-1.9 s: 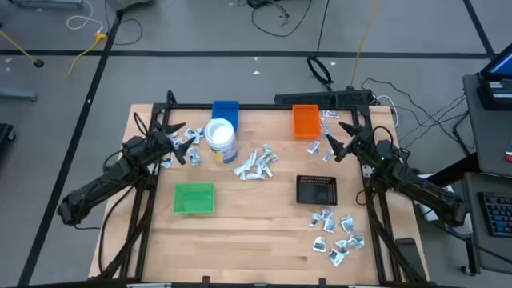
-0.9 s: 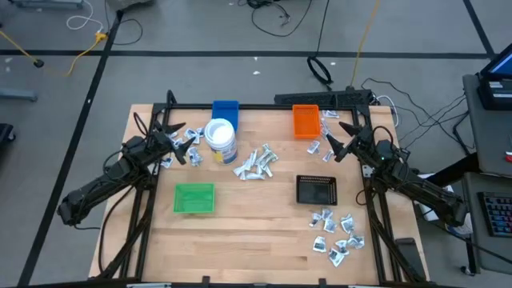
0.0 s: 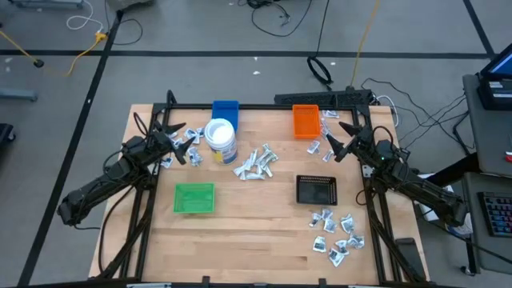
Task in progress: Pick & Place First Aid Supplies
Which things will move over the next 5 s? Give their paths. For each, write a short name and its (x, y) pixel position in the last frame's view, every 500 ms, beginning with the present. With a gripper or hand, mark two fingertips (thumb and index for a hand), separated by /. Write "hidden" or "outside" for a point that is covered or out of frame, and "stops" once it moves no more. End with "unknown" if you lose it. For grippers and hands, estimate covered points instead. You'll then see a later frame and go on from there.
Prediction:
robot's left gripper: (187, 123)/(196, 137) (187, 123)/(196, 136) (181, 117)/(190, 130) (173, 115)/(184, 123) (168, 135)/(180, 139) (165, 143)/(178, 148) (166, 143)/(177, 147) (167, 145)/(179, 149) (163, 157)/(176, 160) (165, 157)/(177, 161) (168, 161)/(178, 166)

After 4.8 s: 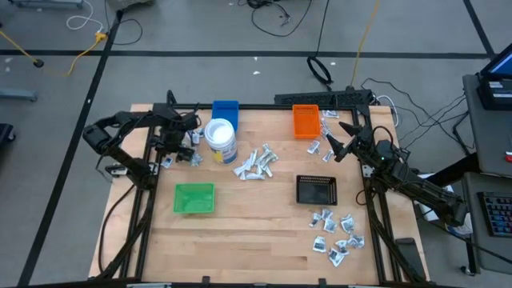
small silver packet: (166, 162) (168, 164) (174, 165) (181, 142) (188, 119) (202, 118) (215, 117) (229, 115) stops
human hand: outside outside outside outside (114, 286)/(97, 284) (135, 283)/(118, 275) (157, 279)/(139, 266) (178, 275)/(161, 257) (158, 279)/(140, 260) (134, 286)/(114, 280) (133, 286)/(114, 285)
robot's left gripper: (166, 159)/(177, 163) (171, 163)/(176, 165) (176, 162)/(176, 162) (178, 138)/(178, 138) (189, 116)/(189, 116) (210, 96)/(210, 96) (224, 104)/(224, 104) (217, 105)/(226, 106) (208, 98)/(220, 100) (191, 108)/(202, 109) (176, 127)/(186, 129)

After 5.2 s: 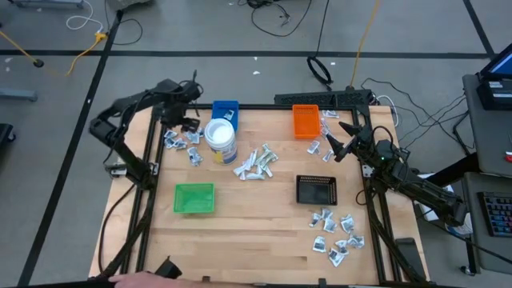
small silver packet: (170, 134) (170, 134) (170, 134) (170, 134) (170, 136) (181, 127) (192, 117) (207, 113) (225, 113) (227, 116) (228, 119)
human hand: (132, 286)/(114, 286) (150, 286)/(134, 284) (160, 286)/(142, 285) (162, 286)/(144, 285) (162, 286)/(145, 286) (150, 286)/(132, 285) (137, 286)/(119, 284) (151, 286)/(133, 280) (183, 286)/(165, 274) (176, 286)/(158, 273) (168, 286)/(150, 272)
robot's left gripper: (172, 131)/(182, 134) (168, 135)/(175, 139) (168, 135)/(175, 139) (170, 136)/(173, 138) (173, 140)/(173, 140) (176, 133)/(176, 133) (187, 119)/(187, 119) (216, 104)/(216, 104) (226, 111)/(226, 111) (226, 114)/(229, 114) (220, 110)/(230, 109)

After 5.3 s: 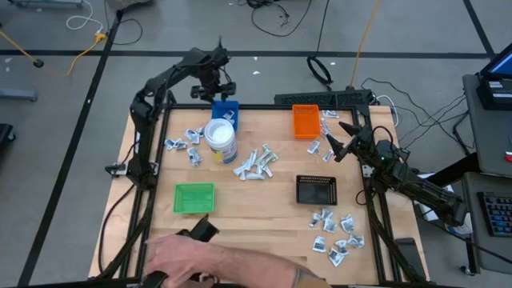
small silver packet: (178, 142) (178, 142) (178, 142) (178, 142) (178, 142) (178, 142) (178, 141) (170, 129) (188, 122) (206, 115) (221, 112)
human hand: (163, 286)/(146, 271) (129, 286)/(112, 285) outside outside outside outside outside (118, 286)/(99, 286) (143, 286)/(125, 280) (168, 285)/(151, 273) (188, 285)/(171, 270)
robot's left gripper: (215, 105)/(225, 104) (196, 119)/(207, 119) (177, 136)/(189, 138) (171, 141)/(184, 145) (171, 143)/(183, 148) (176, 145)/(178, 146) (177, 142)/(177, 142) (172, 131)/(172, 131) (190, 123)/(190, 123) (216, 111)/(216, 111) (222, 111)/(222, 111)

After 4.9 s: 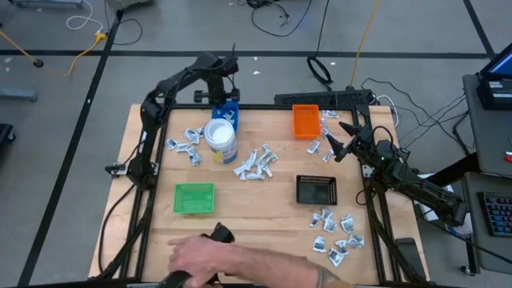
human hand: (186, 284)/(170, 269) (193, 286)/(175, 273) (188, 286)/(170, 274) (169, 286)/(150, 279) (149, 286)/(132, 284) (138, 286)/(122, 286) outside outside outside outside outside
robot's left gripper: (220, 110)/(220, 110) (225, 117)/(225, 117) (220, 116)/(230, 115) (212, 110)/(221, 110) (194, 119)/(204, 125) (179, 128)/(188, 138) (175, 139)/(185, 149) (179, 142)/(185, 154) (181, 144)/(185, 157) (181, 149)/(182, 154) (177, 146)/(177, 147)

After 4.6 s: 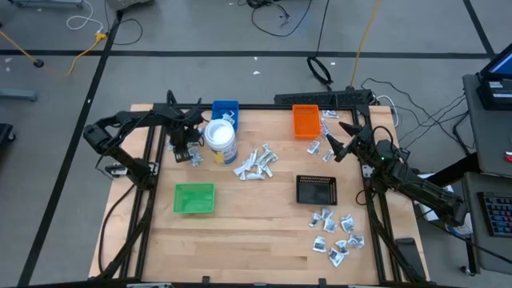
small silver packet: hidden (177, 138) (185, 129) (198, 114) (219, 106) (226, 114) stops
human hand: outside outside outside (144, 286)/(126, 285) (176, 286)/(158, 273) (194, 285)/(179, 268) (188, 283)/(173, 267) (179, 282)/(163, 266) (167, 280)/(150, 267) (148, 286)/(130, 284) outside
robot's left gripper: (181, 150)/(181, 153) (176, 143)/(176, 143) (182, 125)/(183, 125) (200, 116)/(200, 116) (221, 106)/(221, 106) (228, 115)/(228, 115) (225, 115)/(231, 115) (219, 109)/(229, 108) (202, 111)/(212, 114) (188, 127)/(197, 131) (178, 140)/(187, 144)

